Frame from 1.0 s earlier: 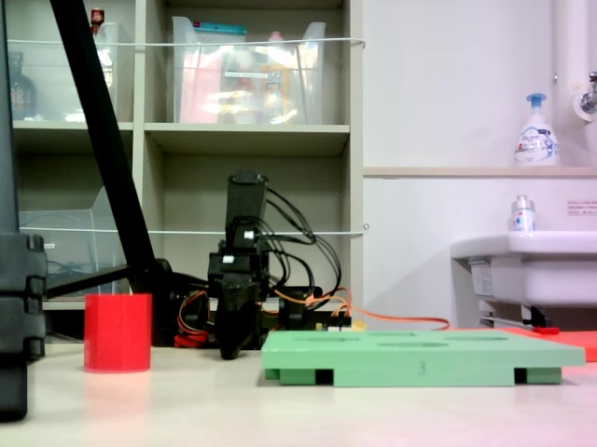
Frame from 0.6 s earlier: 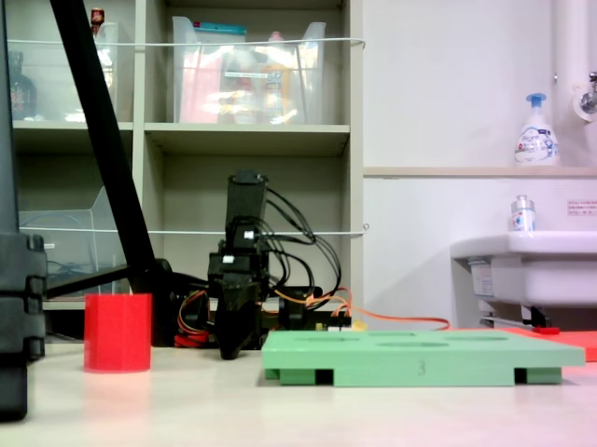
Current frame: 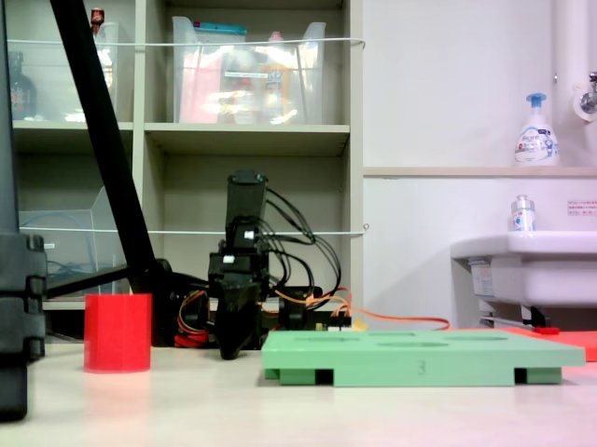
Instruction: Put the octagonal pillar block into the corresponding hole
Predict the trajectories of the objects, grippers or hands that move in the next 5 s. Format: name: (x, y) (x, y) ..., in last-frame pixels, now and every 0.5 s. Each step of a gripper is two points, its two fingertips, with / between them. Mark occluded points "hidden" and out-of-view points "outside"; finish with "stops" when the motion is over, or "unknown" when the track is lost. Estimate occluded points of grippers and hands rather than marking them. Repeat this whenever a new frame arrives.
red octagonal pillar block: (118, 332) (118, 332) (118, 332) (118, 332) (118, 332) (118, 332) (120, 329) (112, 320) (247, 272) (326, 277) (358, 295)
black robot gripper: (227, 357)/(231, 358) (155, 333)/(214, 350) (173, 242)/(234, 252) (124, 233)/(227, 267) (77, 250)/(187, 292) (45, 296)/(166, 343) (76, 313)/(160, 329) (79, 297)/(159, 315) (213, 253)/(292, 262) (292, 264)/(371, 266) (320, 285)/(400, 279)

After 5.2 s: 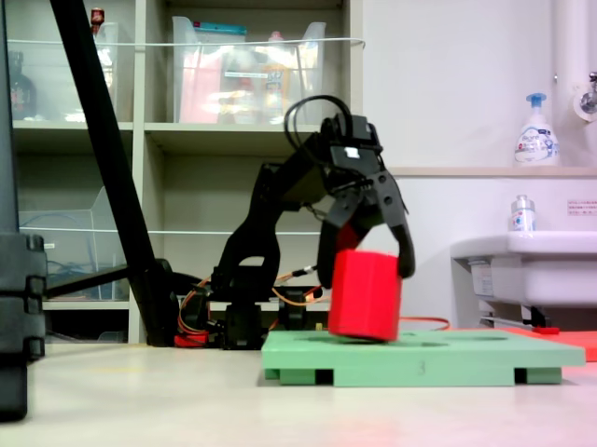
red octagonal pillar block: (366, 295) (396, 301) (415, 299) (412, 299) (413, 301) (414, 310) (415, 315) (415, 329) (413, 335) stops
black robot gripper: (326, 286)/(407, 277) (352, 289)/(434, 270) (371, 299)/(454, 277) (370, 299)/(453, 282) (371, 301)/(454, 286) (372, 309)/(455, 298) (372, 311)/(456, 302) (376, 306)/(455, 301) (401, 236)/(437, 231) (418, 189)/(425, 184) outside

